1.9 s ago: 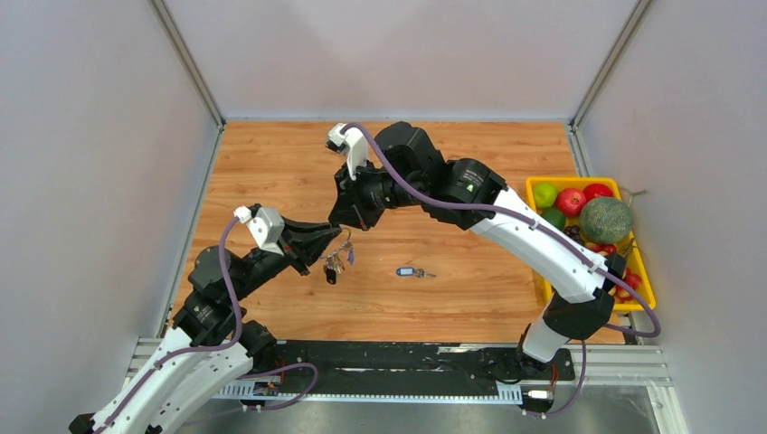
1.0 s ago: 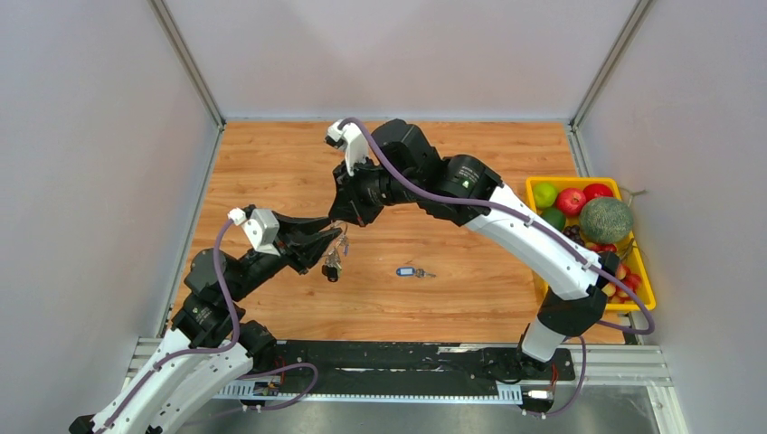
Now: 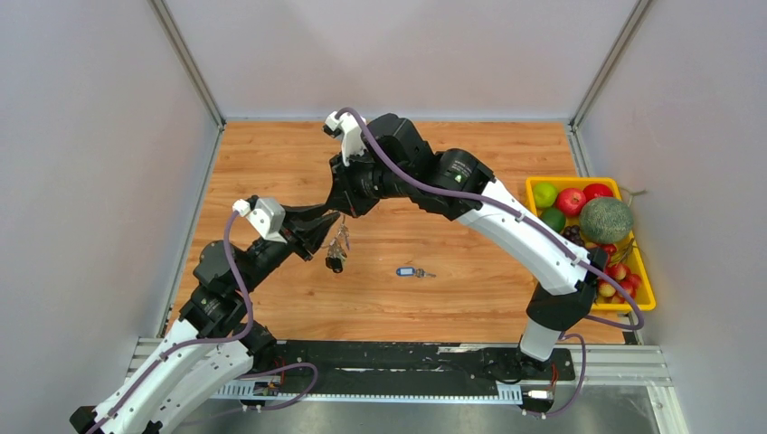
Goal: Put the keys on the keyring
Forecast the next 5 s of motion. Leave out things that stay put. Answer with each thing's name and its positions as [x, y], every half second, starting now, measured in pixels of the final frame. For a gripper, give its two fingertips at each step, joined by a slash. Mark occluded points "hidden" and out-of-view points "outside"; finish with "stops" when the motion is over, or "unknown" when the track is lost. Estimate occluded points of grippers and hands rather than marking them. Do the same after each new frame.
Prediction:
keyring with keys: [337, 245] [337, 240] [338, 240] [336, 241] [332, 238] [328, 236] stops
robot's left gripper: [331, 204]/[339, 211] [331, 204]/[337, 209] [334, 207]/[334, 207] [332, 205]/[332, 205] [330, 204]/[330, 204] [322, 203]/[322, 203] stops
robot's right gripper: [329, 203]/[329, 203] [329, 200]/[330, 200] [329, 200]/[329, 200] [327, 199]/[328, 199] [336, 194]/[348, 186] [402, 214]/[419, 209] [415, 257]/[432, 251] [410, 268]/[422, 262] [408, 278]/[416, 271] stops

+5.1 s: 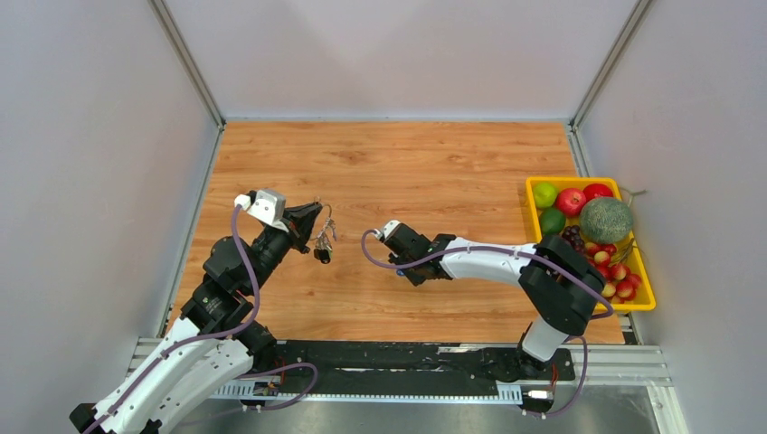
keyring with keys: [324, 235] [324, 235] [325, 236] [330, 239] [333, 241] stops
key with blue tag: [413, 272] [412, 271] hidden [389, 256] [375, 252] [357, 238] [344, 232] [337, 229] [334, 229] [330, 229] [327, 229]
robot's right gripper: [414, 276]/[417, 272] [416, 271]/[417, 271] [402, 254]/[402, 254] [392, 251]/[392, 251] [378, 248]/[378, 248] [357, 231]/[357, 231] [342, 222]/[342, 222] [339, 218]/[339, 218] [336, 218]/[336, 218] stops

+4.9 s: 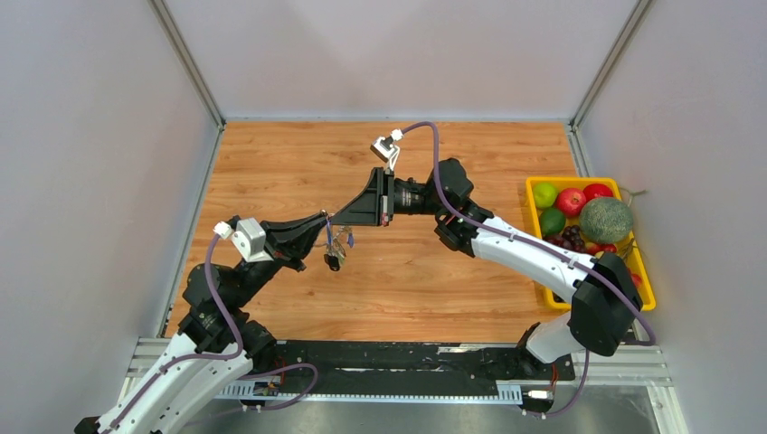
key with blue tag: [328, 229] [320, 229] [317, 229] [320, 230] [319, 230] [319, 230] [313, 227] [312, 226] [310, 225] [313, 221] [319, 222]
robot's right gripper: [331, 218]/[331, 218] [329, 218]/[329, 218] [326, 219]/[326, 219] [325, 218]/[325, 218] [325, 217]/[325, 217] [324, 216]/[324, 216] [317, 215]/[317, 215] [315, 211]/[315, 211] [315, 211]/[315, 211] [320, 207]/[320, 207] [321, 204]/[321, 204]

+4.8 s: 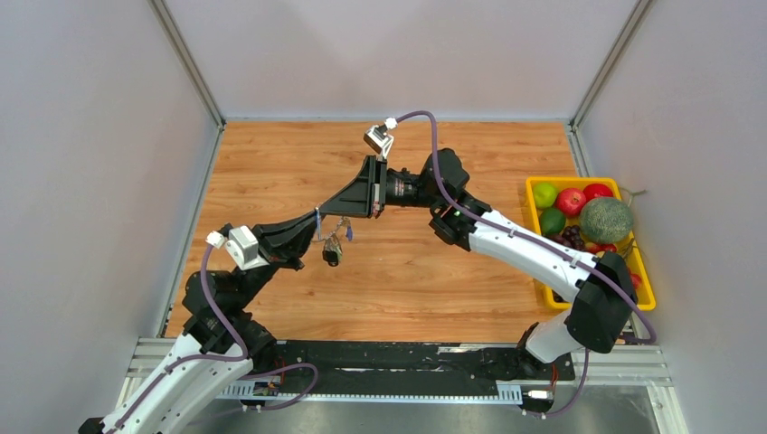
keyring with keys: [334, 237] [332, 242] [333, 240] [333, 233] [328, 228] [324, 226] [325, 221] [344, 225] [362, 229] [377, 238] [382, 244]
key with blue tag: [319, 223] [321, 220] [321, 218] [331, 220] [331, 227] [323, 230] [330, 224] [348, 229] [366, 234] [381, 241] [387, 243]
robot's left gripper: [324, 212]/[324, 212] [326, 209]/[330, 213] [338, 218]/[339, 220] [334, 212]/[334, 212] [328, 210]/[328, 210] [321, 206]/[321, 206] [326, 196]/[326, 196] [343, 199]/[343, 199] [366, 208]/[366, 208] [385, 217]/[385, 217] [393, 219]/[399, 221]
robot's right gripper: [320, 207]/[320, 207] [321, 204]/[321, 204] [321, 198]/[321, 198] [332, 199]/[332, 199] [344, 218]/[344, 218] [359, 232]/[360, 229] [374, 230]/[384, 222] [393, 226]/[419, 216] [411, 225]/[445, 218] [413, 230]/[446, 223] [412, 232]/[446, 224]

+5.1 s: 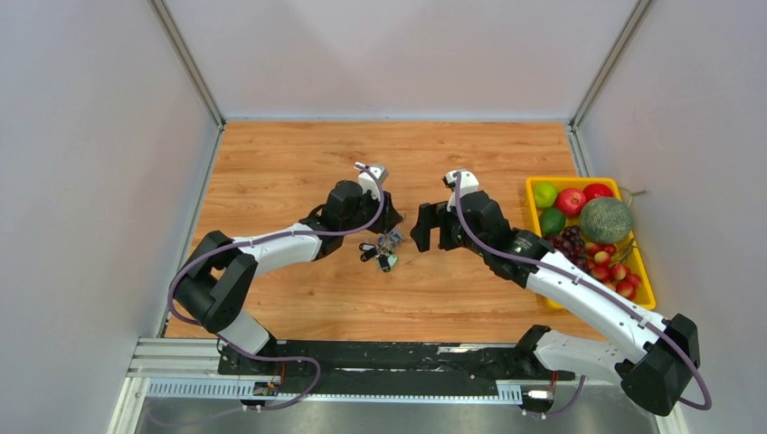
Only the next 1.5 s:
robot's left gripper: [393, 214]/[402, 217] [363, 177]/[392, 190] [324, 173]/[358, 186] [290, 179]/[328, 192]
robot's right gripper: [412, 233]/[445, 225] [416, 227]/[450, 221] [421, 211]/[457, 207] [425, 189]/[463, 188]

